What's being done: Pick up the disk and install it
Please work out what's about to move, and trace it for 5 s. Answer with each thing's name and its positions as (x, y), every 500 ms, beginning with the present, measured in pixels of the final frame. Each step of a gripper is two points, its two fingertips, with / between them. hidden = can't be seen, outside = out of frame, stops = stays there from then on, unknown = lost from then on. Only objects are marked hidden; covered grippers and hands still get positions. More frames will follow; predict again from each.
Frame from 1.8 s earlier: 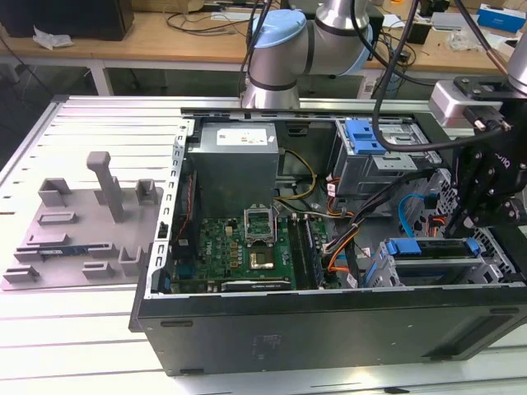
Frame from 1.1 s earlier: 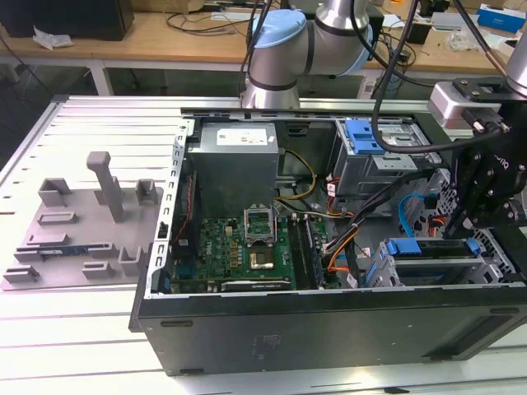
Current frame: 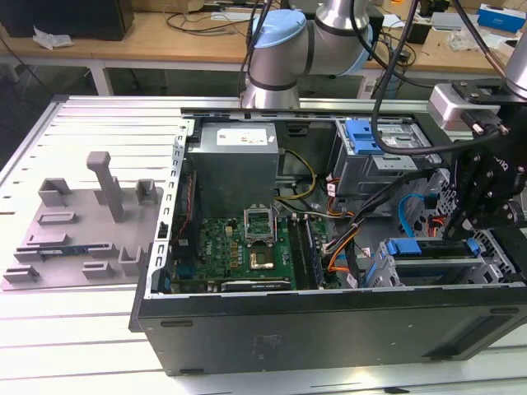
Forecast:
gripper: (458, 232)/(461, 236) (454, 239)/(456, 243) (452, 235)/(457, 244) (462, 216)/(468, 225) (464, 212)/(470, 221) (464, 212)/(470, 221) (464, 212)/(469, 221) (464, 212)/(469, 221) (463, 211)/(469, 219) (458, 201)/(464, 208) (459, 191)/(465, 198)

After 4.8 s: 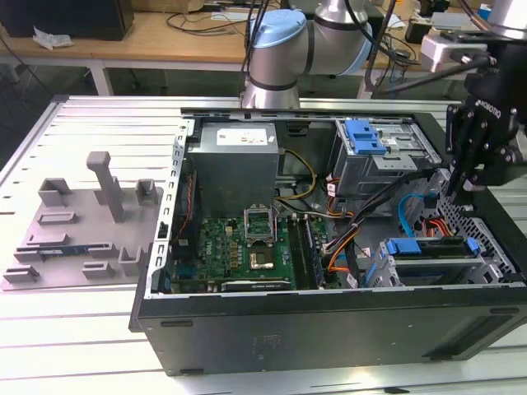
gripper: (457, 194)/(463, 201) (457, 185)/(463, 192) (454, 185)/(460, 191) (450, 183)/(459, 193) (446, 184)/(455, 194) (437, 187)/(447, 198) (434, 189)/(443, 199) (433, 192)/(442, 202) (431, 189)/(441, 198) (432, 193)/(442, 202) (431, 194)/(441, 203)

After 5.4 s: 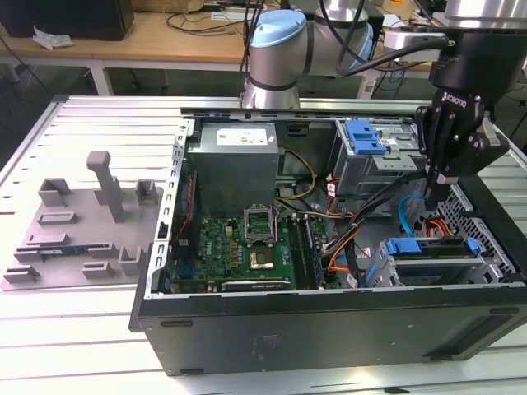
gripper: (434, 197)/(437, 200) (433, 199)/(436, 202) (432, 201)/(434, 203) (433, 203)/(433, 203) (434, 206)/(434, 206) (433, 207)/(433, 207) (434, 210)/(434, 210) (434, 210)/(434, 210) (434, 211)/(434, 211) (436, 214)/(437, 214) (439, 218)/(439, 219)

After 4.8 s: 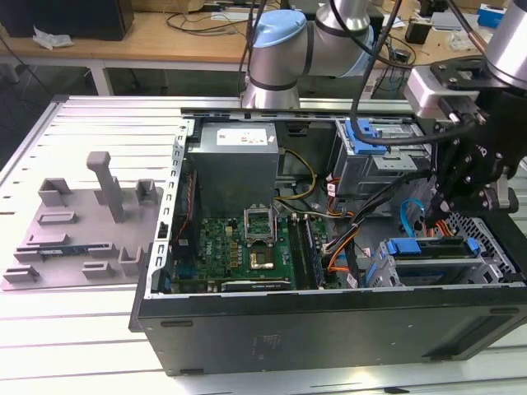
gripper: (438, 217)/(438, 217) (443, 222)/(443, 222) (445, 226)/(445, 226) (447, 230)/(447, 230) (447, 230)/(447, 231) stops

